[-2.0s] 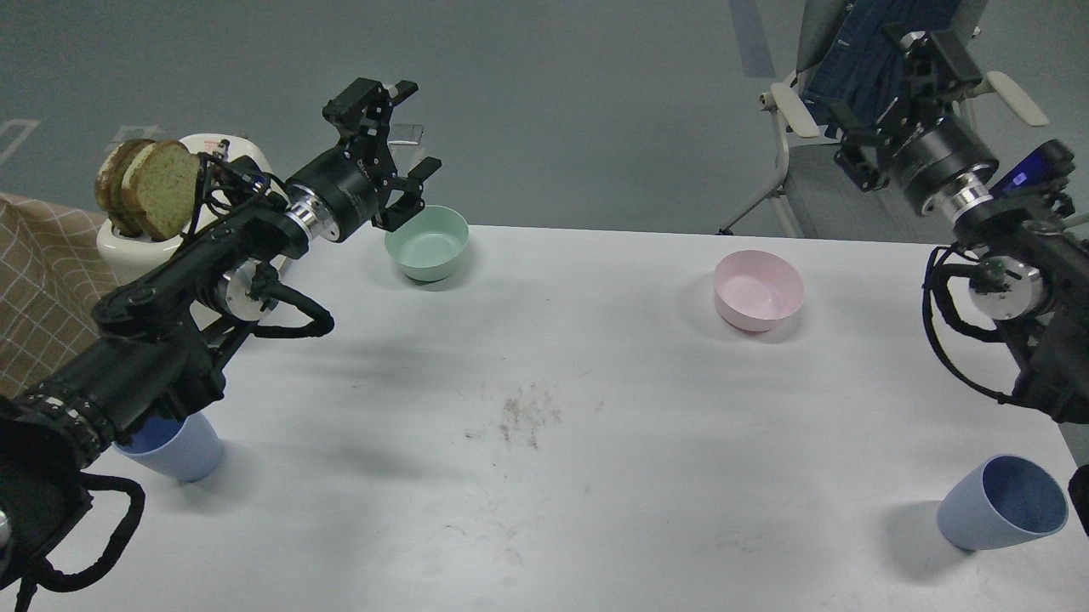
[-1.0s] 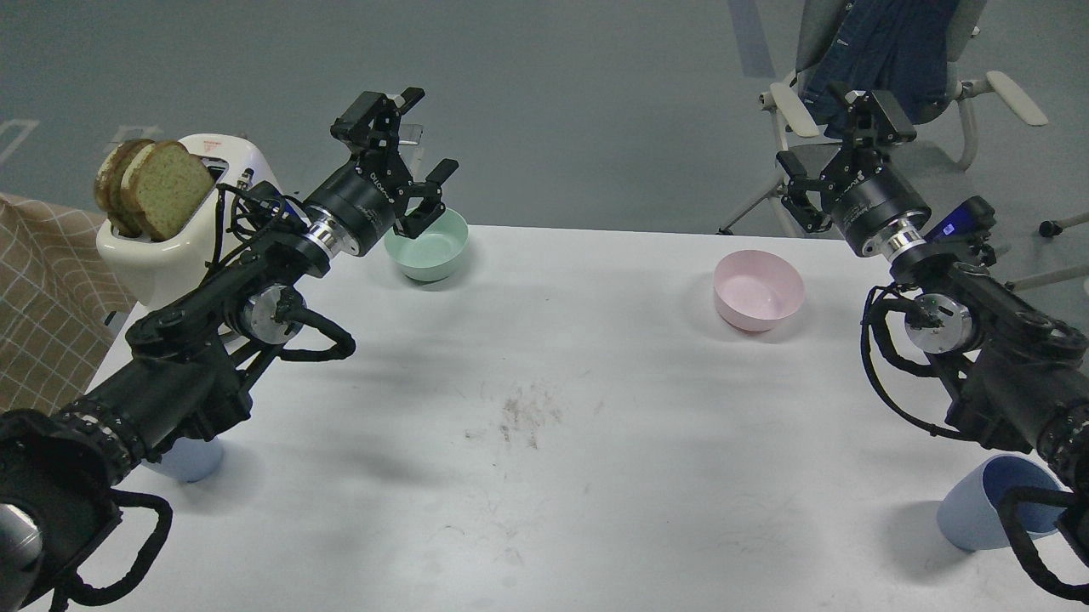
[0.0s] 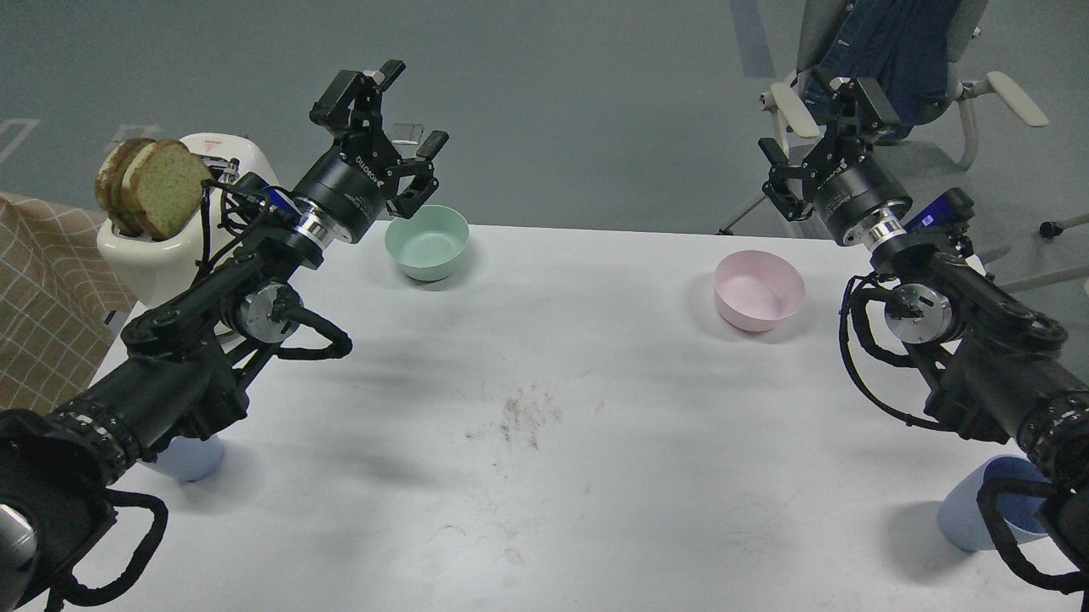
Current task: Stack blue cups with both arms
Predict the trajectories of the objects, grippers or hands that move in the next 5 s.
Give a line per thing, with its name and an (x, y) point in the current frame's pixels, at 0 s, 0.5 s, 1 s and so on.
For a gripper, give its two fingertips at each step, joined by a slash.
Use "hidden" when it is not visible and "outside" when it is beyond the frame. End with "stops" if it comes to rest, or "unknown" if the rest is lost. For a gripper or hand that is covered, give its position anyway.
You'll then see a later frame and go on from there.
blue cup: (168, 433) (168, 433) (168, 433) (168, 433) (168, 433) (168, 433) (168, 433) (165, 418) (337, 362) (543, 323) (616, 391)
robot's left gripper: (403, 65)/(447, 130) (408, 61)/(452, 128) (407, 60)/(452, 126) (390, 46)/(398, 106) (234, 289)/(181, 260) (166, 392)/(115, 372) (143, 410)/(133, 407) (136, 401)/(136, 401) (271, 248)/(271, 248) (551, 300)/(551, 300) (622, 361)/(622, 361)
robot's right gripper: (820, 74)/(768, 137) (820, 72)/(767, 135) (820, 69)/(767, 133) (822, 63)/(769, 127) (821, 61)/(768, 126) (815, 66)/(762, 131) (815, 71)/(763, 135) (814, 72)/(763, 136) outside/(774, 34) outside outside

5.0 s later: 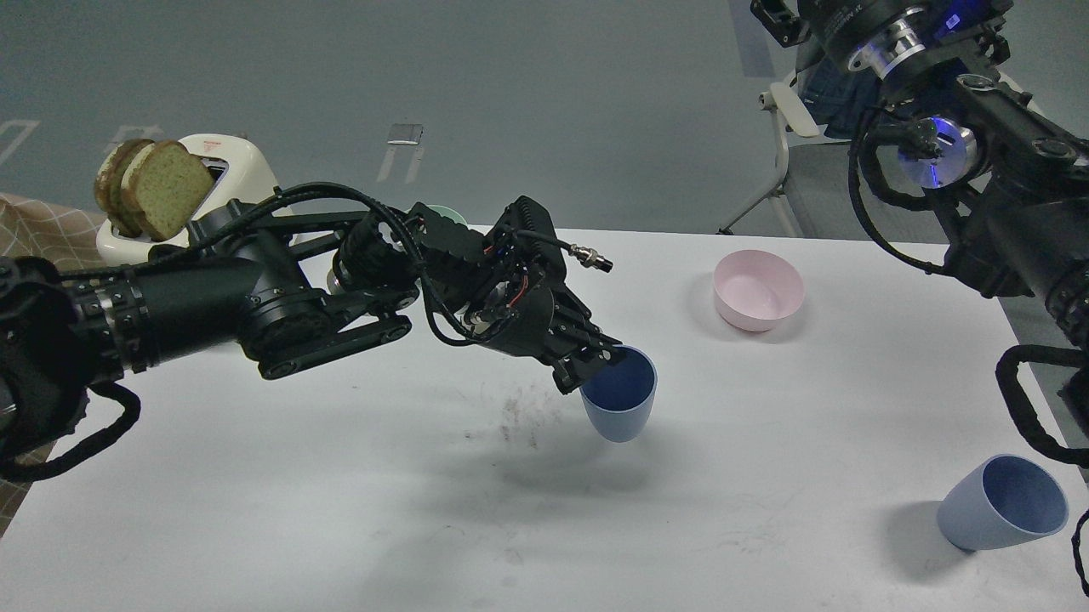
blue cup: (618, 393) (611, 411) stops
blue cup: (1002, 503) (1002, 503) (1002, 503) (1002, 503) (1002, 503) (1002, 503) (1002, 503) (1001, 503) (939, 454) (799, 365) (664, 284)
robot's left gripper: (621, 361)/(621, 361) (614, 382)/(614, 382) (635, 390)/(614, 326) (645, 154)/(598, 142) (542, 4)/(534, 73) (563, 18)/(553, 87) (565, 27)/(555, 94) stops
robot's right gripper: outside outside outside outside/(846, 15) (1051, 283)/outside (1087, 462)/outside (1042, 482)/outside (1040, 501)/(1040, 501) (1035, 446)/(1035, 446) (909, 250)/(909, 250) (692, 248)/(692, 248)

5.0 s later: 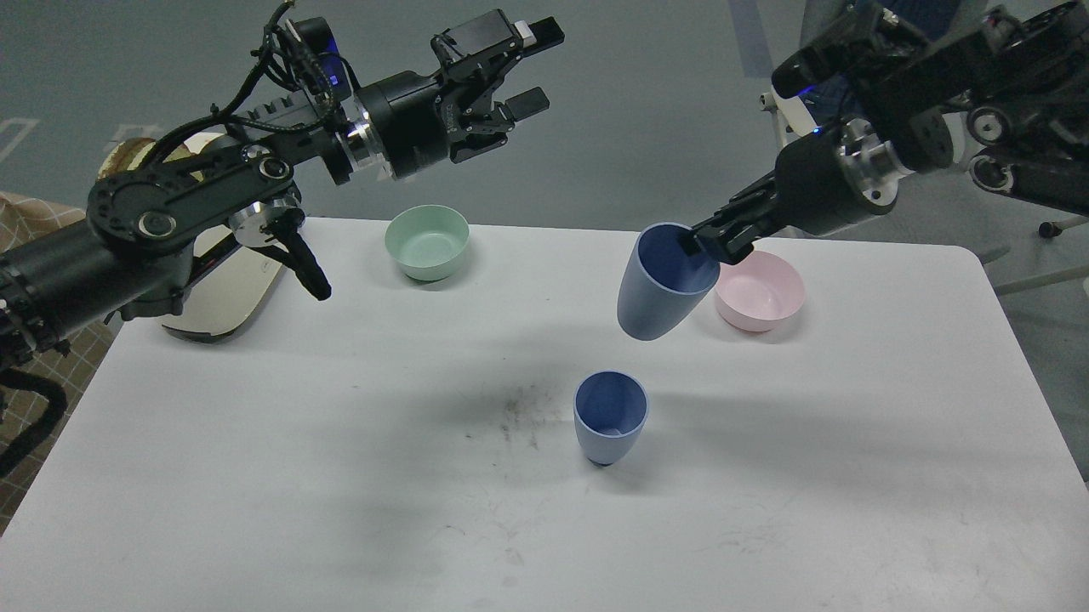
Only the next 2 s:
blue cup: (665, 280) (631, 357) (630, 371) (620, 401) (615, 397)
robot's left gripper: (562, 32)/(552, 98) (561, 32)/(551, 97) (558, 29)/(547, 95) (558, 27)/(548, 94) outside/(507, 69)
robot's right gripper: (697, 246)/(697, 246) (645, 321)/(645, 321) (638, 343)/(648, 328) (625, 340)/(660, 297) (786, 15)/(804, 77)

